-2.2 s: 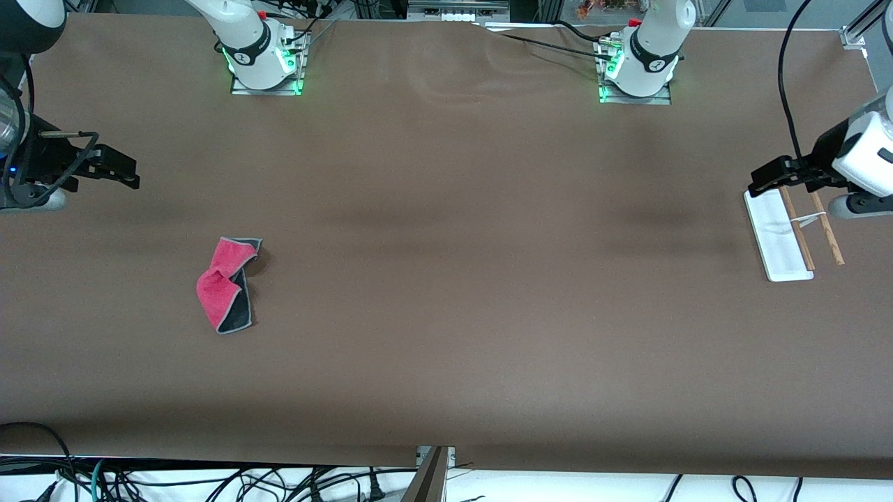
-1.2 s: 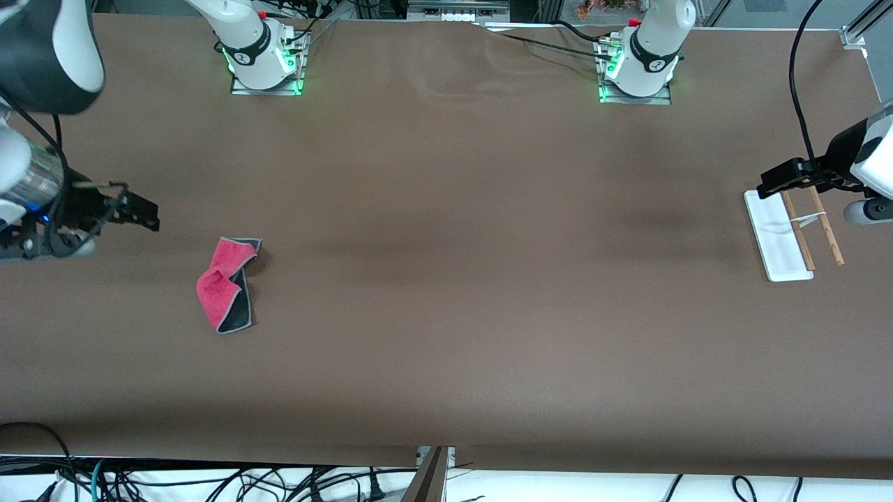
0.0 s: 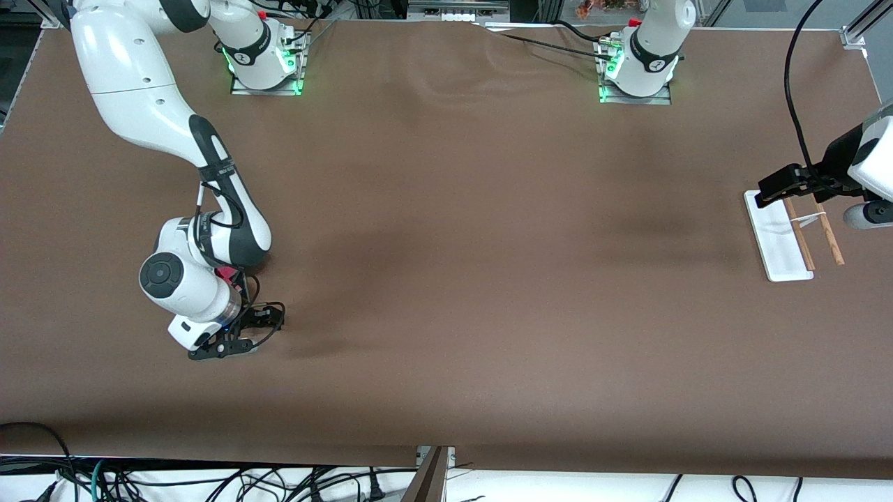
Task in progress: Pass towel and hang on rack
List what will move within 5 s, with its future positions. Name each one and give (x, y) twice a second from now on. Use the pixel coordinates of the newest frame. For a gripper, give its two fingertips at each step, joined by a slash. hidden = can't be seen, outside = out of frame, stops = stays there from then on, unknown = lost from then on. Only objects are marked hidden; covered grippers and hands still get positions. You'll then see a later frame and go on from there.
pink and grey towel: (229, 284) (229, 284) (229, 284) (229, 284) (238, 297) (271, 324) (381, 287) (438, 264) (485, 238) stops
robot's left gripper: (760, 201)/(813, 196) (755, 202)/(809, 197) (755, 202)/(809, 197) (755, 202)/(809, 197) (755, 202)/(809, 197) (756, 202)/(809, 197) (756, 208)/(808, 203) (747, 214)/(798, 209) (702, 220)/(749, 226) (636, 233)/(666, 254) (562, 225)/(587, 255)
robot's right gripper: (238, 332)/(275, 327) (236, 329)/(273, 324) (236, 319)/(272, 314) (245, 317)/(254, 316) (244, 320)/(245, 320) (251, 316)/(251, 316) (354, 282)/(355, 282) (448, 229)/(449, 229) (496, 202)/(497, 202) stops

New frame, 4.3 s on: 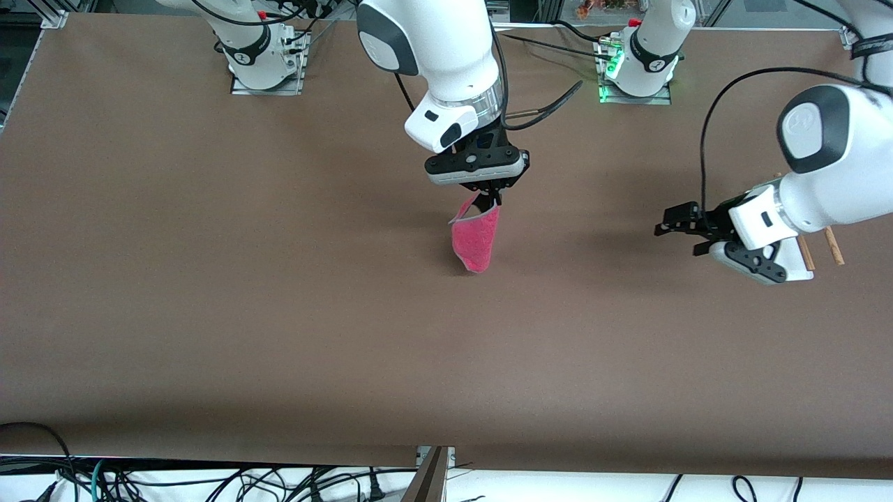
pink and grey towel: (474, 237) (487, 239) (485, 236) (483, 233) (484, 232) (486, 233) (485, 234) (483, 234) (486, 237) (490, 240) (507, 242)
robot's left gripper: (657, 231)/(692, 249) (583, 227)/(609, 254) (541, 232)/(564, 263) (520, 223)/(541, 255) (512, 215)/(532, 249) (480, 170)/(496, 207) (481, 179)/(499, 215) (479, 201)/(496, 238) (491, 230)/(495, 239) (498, 237)/(498, 238) (527, 251)/(528, 252)

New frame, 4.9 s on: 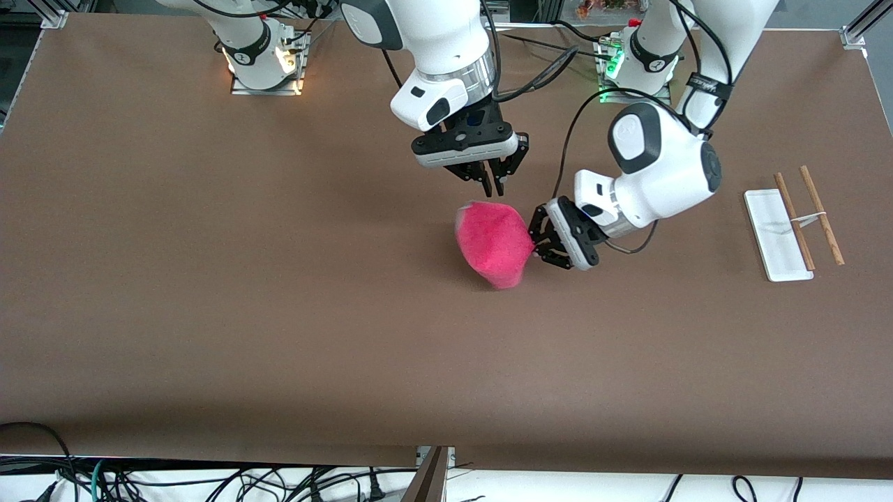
pink and grey towel: (494, 243) (567, 241) (641, 239) (722, 223) (775, 218) (802, 216) (810, 211) (810, 205) (807, 203) stops
robot's left gripper: (521, 251)/(522, 252) (585, 251)/(586, 252) (661, 233)/(661, 234) (747, 211)/(747, 212) (803, 203)/(803, 204) (838, 203)/(839, 204) (852, 192)/(852, 193) (846, 199)/(846, 200) (849, 204)/(850, 206) (853, 198)/(862, 225) (884, 200)/outside
robot's right gripper: (491, 194)/(500, 193) (467, 195)/(516, 189) (340, 259)/(398, 249) (173, 312)/(233, 302) (106, 273)/(162, 269) (70, 217)/(127, 217) (58, 186)/(119, 186) (66, 189)/(127, 186) (82, 191)/(142, 186) stops

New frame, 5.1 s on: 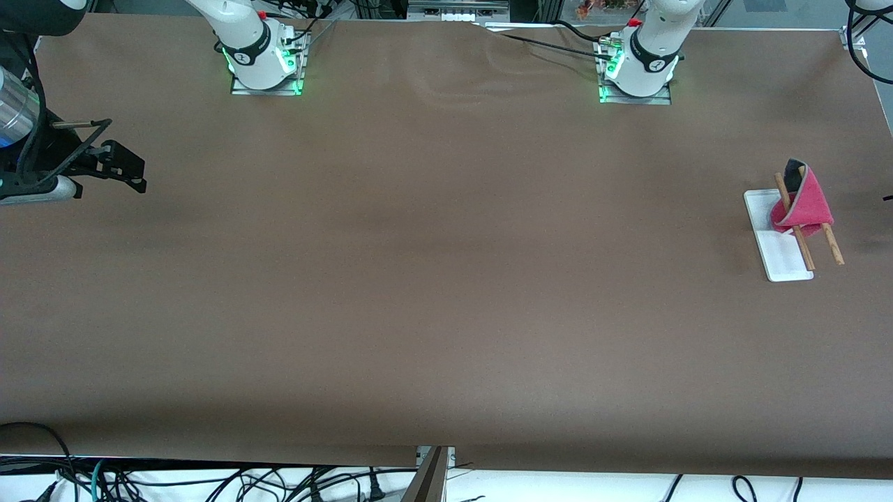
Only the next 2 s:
robot's left gripper: (886, 201)/outside outside outside (843, 203)/(881, 231) (786, 183)/(835, 198)

